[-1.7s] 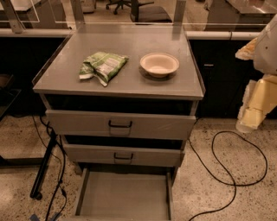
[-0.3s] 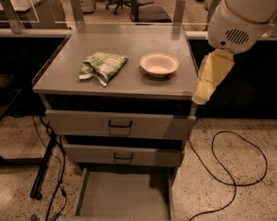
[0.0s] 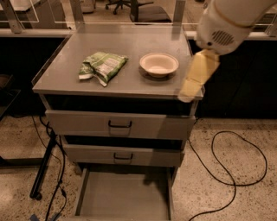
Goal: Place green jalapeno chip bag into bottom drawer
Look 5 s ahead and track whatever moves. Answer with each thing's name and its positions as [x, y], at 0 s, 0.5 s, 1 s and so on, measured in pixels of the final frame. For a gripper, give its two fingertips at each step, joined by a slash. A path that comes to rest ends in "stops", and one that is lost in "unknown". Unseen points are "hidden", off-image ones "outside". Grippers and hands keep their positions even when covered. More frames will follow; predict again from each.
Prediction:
robot gripper: [185, 99]/[201, 38] [159, 97]/[176, 41] [146, 98]/[164, 43] [137, 96]/[155, 45] [120, 87]/[135, 44] [115, 87]/[130, 45] [108, 81]/[121, 44] [102, 76]/[113, 43] [99, 76]/[112, 44] [94, 78]/[109, 47] [90, 79]/[106, 50]

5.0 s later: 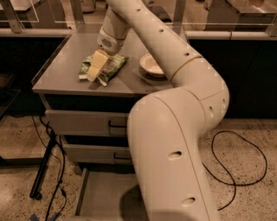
green jalapeno chip bag: [103, 67] [103, 67] [103, 66] [103, 65] [102, 65] [99, 64] [91, 63] [85, 64] [83, 64] [81, 69] [81, 73]
robot gripper: [90, 79]/[106, 50] [93, 79]/[106, 54] [96, 77]/[105, 58] [98, 74]/[103, 62] [98, 72]/[102, 64] [97, 68]/[99, 64] [90, 67]/[92, 63] [85, 67]/[87, 63] [84, 68]/[86, 63] [82, 73]/[84, 68] [81, 77]/[84, 73]

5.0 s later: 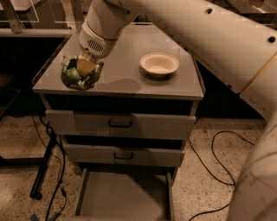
green jalapeno chip bag: [81, 73] [80, 79] [82, 103] [80, 112] [80, 129] [80, 149] [80, 170] [83, 174] [91, 185] [100, 195] [106, 199]
robot gripper: [81, 77]/[84, 73] [80, 83]/[82, 78] [82, 107]/[84, 102] [80, 117]/[82, 112] [80, 134]/[82, 129] [80, 153]/[82, 148] [80, 173]/[82, 168] [83, 177]/[85, 173] [91, 188]/[92, 183] [99, 197]/[100, 193] [106, 202]/[106, 197]

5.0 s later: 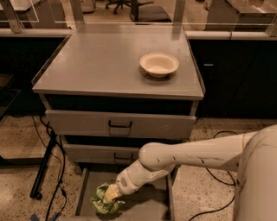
green jalapeno chip bag: [106, 199] [110, 199] [111, 200] [111, 201] [113, 199] [115, 199] [119, 199] [124, 199] [126, 199] [128, 200] [129, 200]
robot gripper: [106, 202]/[106, 197] [108, 201]/[109, 197] [109, 202]/[110, 197] [110, 201]/[111, 197] [112, 200]/[113, 196] [114, 199]/[115, 195] [119, 198]/[119, 194] [123, 197]/[124, 194] [126, 198]/[127, 194] [127, 198]/[128, 195] [128, 198]/[129, 194]

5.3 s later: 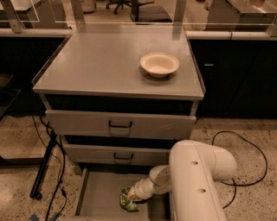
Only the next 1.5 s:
green jalapeno chip bag: [129, 199] [131, 205] stops
robot gripper: [129, 198]/[129, 194] [130, 205]/[131, 200] [131, 208]/[132, 200] [130, 210]/[132, 199]

